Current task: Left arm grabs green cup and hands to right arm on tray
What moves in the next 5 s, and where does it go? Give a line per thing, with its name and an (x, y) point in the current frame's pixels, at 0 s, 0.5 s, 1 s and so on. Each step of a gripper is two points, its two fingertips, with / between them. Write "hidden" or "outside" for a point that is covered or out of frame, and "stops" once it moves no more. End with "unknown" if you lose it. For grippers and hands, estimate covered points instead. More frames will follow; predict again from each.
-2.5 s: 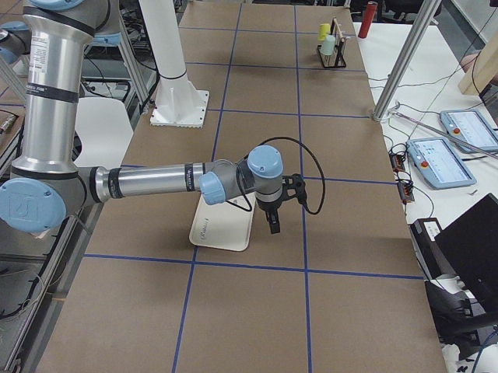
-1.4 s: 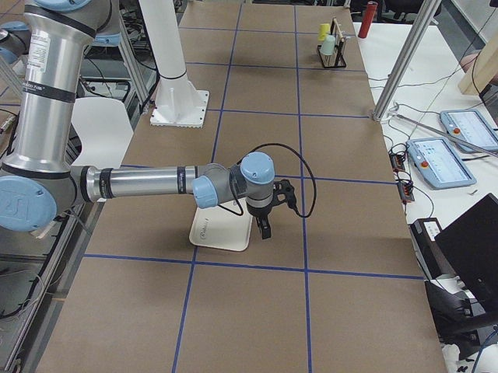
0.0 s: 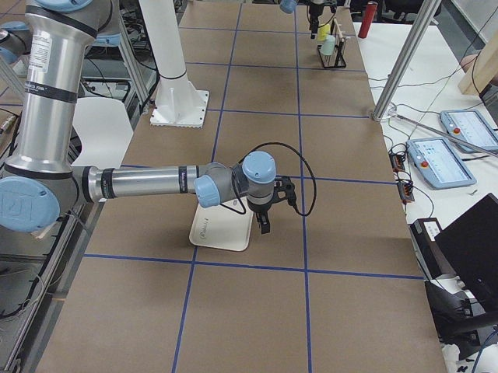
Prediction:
pale green cup: (328, 45) (328, 45) (328, 45) (328, 45) (328, 45) (328, 45) (329, 38) (331, 23) (329, 16) (319, 27) (309, 38)
robot's left gripper: (311, 32)/(313, 40) (317, 37)/(319, 46) (322, 38)/(323, 48) (325, 38)/(326, 48) (327, 39)/(328, 48) (329, 38)/(329, 48) (332, 33)/(333, 40) (335, 18)/(337, 23) (328, 8)/(330, 11) (304, 28)/(308, 29) (300, 43)/(305, 42)
robot's right gripper: (257, 205)/(263, 229) (257, 205)/(264, 228) (257, 205)/(264, 228) (257, 205)/(264, 228) (258, 204)/(265, 227) (258, 204)/(265, 227) (258, 205)/(265, 228) (259, 203)/(266, 226) (267, 194)/(275, 216) (281, 170)/(289, 191) (289, 128)/(292, 149)

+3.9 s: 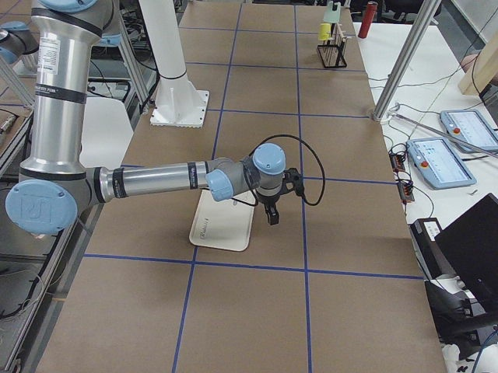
pale green cup: (332, 12) (322, 23) (312, 35) (302, 46) (298, 47) (294, 48) (295, 44) (290, 40) (282, 35) (278, 33) (274, 31)
robot's left gripper: (332, 8)/(334, 12) (311, 21)/(314, 24) (300, 39)/(305, 39) (300, 47)/(305, 44) (295, 49)/(301, 45) (291, 48)/(299, 43) (291, 44)/(302, 39) (283, 37)/(296, 32) (275, 35)/(288, 31) (271, 30)/(286, 26) (267, 30)/(282, 26)
robot's right gripper: (264, 198)/(272, 220) (278, 179)/(285, 200) (289, 141)/(293, 162) (286, 107)/(287, 128) (287, 96)/(285, 118) (289, 79)/(286, 102) (287, 61)/(284, 84) (286, 47)/(283, 69) (283, 40)/(281, 61) (278, 41)/(277, 60) (276, 39)/(274, 58)

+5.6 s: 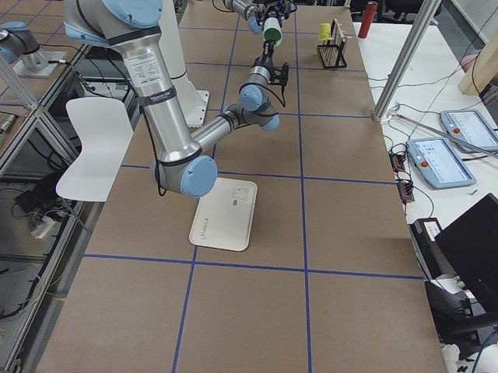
pale green cup: (272, 31) (272, 32) (273, 32) (274, 33) (277, 42) (283, 69) (286, 110) (290, 144) (298, 167) hidden (279, 204)
robot's left gripper: (266, 31)/(280, 27) (265, 33)/(280, 29) (265, 34)/(280, 30) (262, 31)/(283, 26) (263, 28)/(284, 22) (273, 24)/(293, 17) (288, 27)/(303, 19) (300, 21)/(313, 15) (306, 18)/(318, 14) (308, 16)/(318, 13) (309, 12)/(317, 12)
robot's right gripper: (273, 41)/(272, 51) (273, 45)/(273, 47) (273, 44)/(272, 45) (272, 44)/(272, 45) (277, 50)/(277, 51) (284, 81)/(284, 82) (286, 130)/(285, 131) (284, 154)/(284, 155) (295, 178)/(294, 179) (301, 204)/(301, 205) (297, 210)/(297, 211)

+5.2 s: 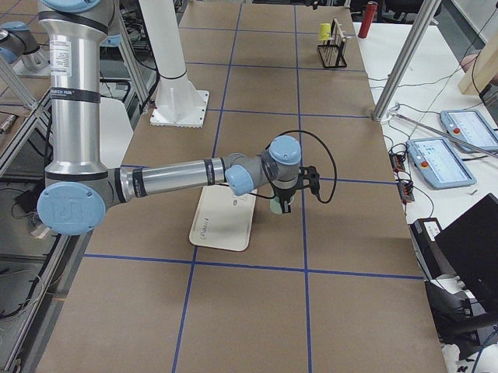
pale green cup: (279, 204) (249, 208) (231, 208) (226, 208) stops
robot's left gripper: (309, 8)/(315, 11) (299, 3)/(302, 9) (295, 2)/(298, 9) (295, 2)/(297, 9) (295, 2)/(297, 9) (295, 2)/(297, 9) (295, 2)/(297, 9) (294, 1)/(294, 9) (288, 1)/(286, 9) outside/(284, 5) outside/(282, 6)
robot's right gripper: (283, 207)/(283, 208) (252, 212)/(253, 213) (235, 210)/(235, 211) (232, 209)/(233, 209) (233, 208)/(234, 209) (234, 209)/(234, 211) (234, 202)/(239, 212) (251, 194)/(258, 215) (278, 189)/(281, 213) (287, 189)/(289, 213) (286, 193)/(287, 217)

